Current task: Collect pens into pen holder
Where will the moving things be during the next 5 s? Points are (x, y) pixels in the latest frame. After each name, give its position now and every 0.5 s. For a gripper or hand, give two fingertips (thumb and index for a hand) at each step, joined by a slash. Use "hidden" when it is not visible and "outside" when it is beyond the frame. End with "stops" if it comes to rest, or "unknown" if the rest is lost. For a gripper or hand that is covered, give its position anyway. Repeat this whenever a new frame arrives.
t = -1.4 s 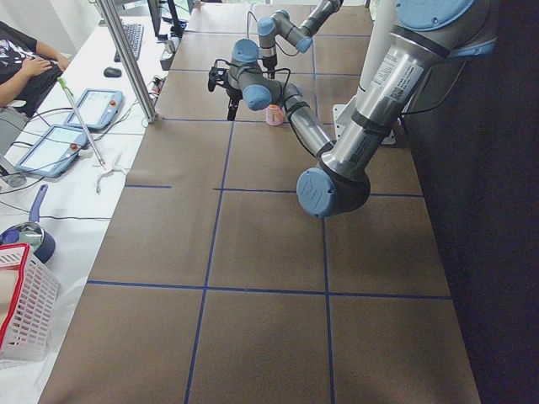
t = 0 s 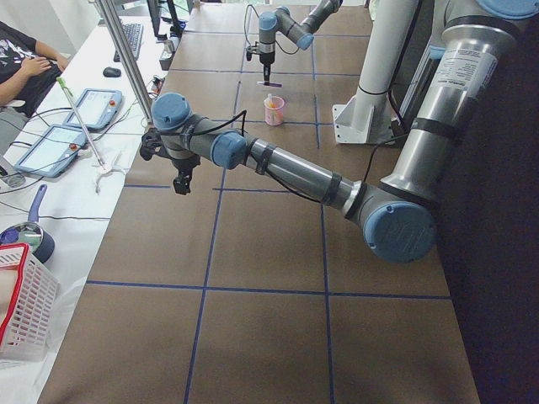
purple pen: (269, 84) (264, 77) (258, 70) (255, 66) (262, 76) (268, 85) (272, 92) (272, 97) (274, 106) stops
robot's left gripper: (188, 192)/(198, 167) (188, 243)/(200, 217) (201, 293)/(213, 265) (218, 317)/(229, 288) (219, 322)/(230, 292) stops
robot's right gripper: (267, 86)/(267, 84) (259, 75)/(259, 73) (253, 64)/(253, 62) (249, 65)/(249, 63) (259, 75)/(258, 74) (267, 85)/(267, 83) (269, 94)/(269, 92) (269, 97)/(269, 95) (270, 98)/(269, 90) (263, 86)/(261, 78) (242, 60)/(242, 52)

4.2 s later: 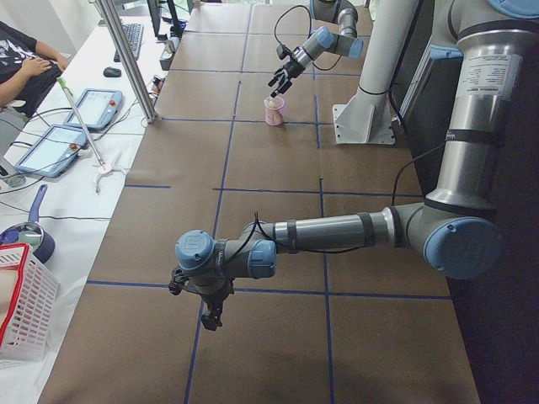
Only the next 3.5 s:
human hand on the left: (38, 57)/(51, 62) (38, 58)/(49, 64) (38, 58)/(48, 65) (38, 59)/(47, 66) outside outside outside (54, 83)/(57, 88)
robot's left gripper: (220, 324)/(231, 294) (221, 325)/(232, 295) (222, 321)/(233, 291) (233, 305)/(242, 276) (239, 304)/(248, 274) stops
robot's right gripper: (270, 97)/(268, 87) (256, 79)/(255, 71) (240, 53)/(239, 44) (239, 39)/(238, 30) (242, 22)/(240, 14) (251, 10)/(249, 4) (261, 1)/outside outside

